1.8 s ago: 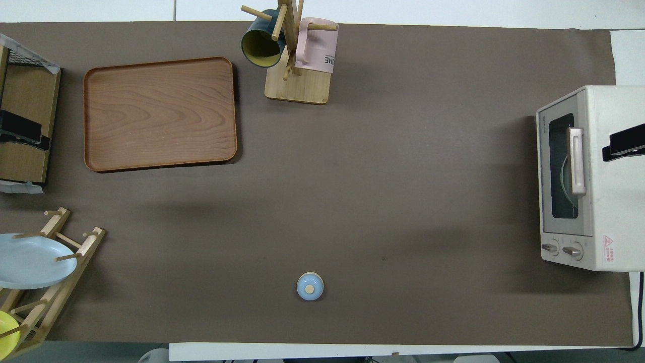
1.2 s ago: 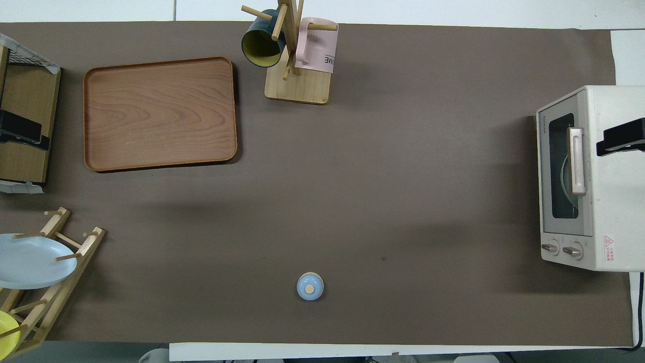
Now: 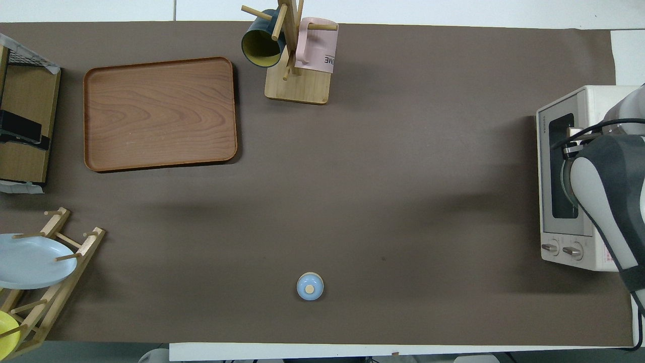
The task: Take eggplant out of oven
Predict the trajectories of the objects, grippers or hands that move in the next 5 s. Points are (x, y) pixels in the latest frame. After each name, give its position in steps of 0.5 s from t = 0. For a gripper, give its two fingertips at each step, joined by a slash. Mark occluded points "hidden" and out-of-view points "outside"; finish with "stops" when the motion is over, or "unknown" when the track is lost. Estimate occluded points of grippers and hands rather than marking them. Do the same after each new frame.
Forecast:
toaster oven door: (564, 164) (541, 166) (517, 170) (508, 171) stops
light green plate: (558, 181) hidden (558, 181) (558, 181) (558, 181) (553, 181) hidden hidden (376, 180) (299, 191) (299, 191)
dark purple eggplant: hidden hidden (568, 189) hidden (568, 189) hidden hidden hidden (398, 189) (314, 200) (312, 201)
robot's left gripper: (41, 143)/outside (41, 143)/outside (41, 143)/outside (41, 143)/outside (41, 143)/outside (41, 143)/outside (41, 143)/outside (41, 143)/outside (45, 143)/outside (40, 145)/outside (108, 152)/(63, 162)
robot's right gripper: (581, 162)/(580, 162) (529, 159)/(528, 159) (472, 155)/(472, 155) (453, 148)/(438, 147) (533, 160)/(504, 151) (528, 172)/(511, 167) (507, 169)/(505, 169) (464, 153)/(463, 153) (322, 168)/(321, 167) (266, 178)/(261, 177) (363, 133)/(344, 127)

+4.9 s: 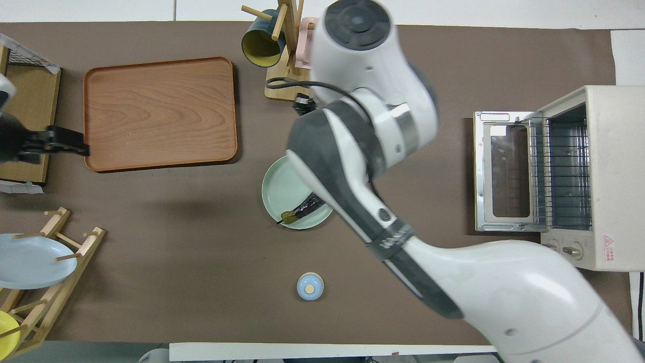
toaster oven door: (508, 171) (509, 171) (510, 171) (524, 169) (554, 165) (564, 164) stops
robot's left gripper: (93, 151)/(47, 159) (117, 154)/(73, 164) (117, 154)/(73, 164) (165, 163)/(124, 180) (165, 163)/(124, 180) (167, 163)/(127, 183) (187, 143)/(151, 172) (250, 156)/(233, 194) (309, 175)/(310, 213) (318, 175)/(325, 205) (318, 190)/(322, 212)
robot's right gripper: (345, 133)/(325, 126) (439, 164)/(438, 164) (468, 172)/(467, 172) (482, 167)/(482, 167) (580, 158)/(565, 159) outside/(607, 161) outside/(630, 168) outside/(612, 163) stops

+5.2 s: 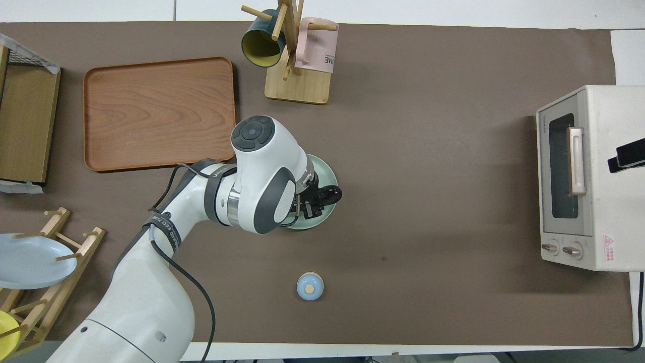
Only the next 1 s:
dark purple eggplant: (312, 201) (256, 162) (176, 119)
robot's left gripper: (316, 192)/(319, 207) (268, 158)/(266, 174) (183, 107)/(172, 119)

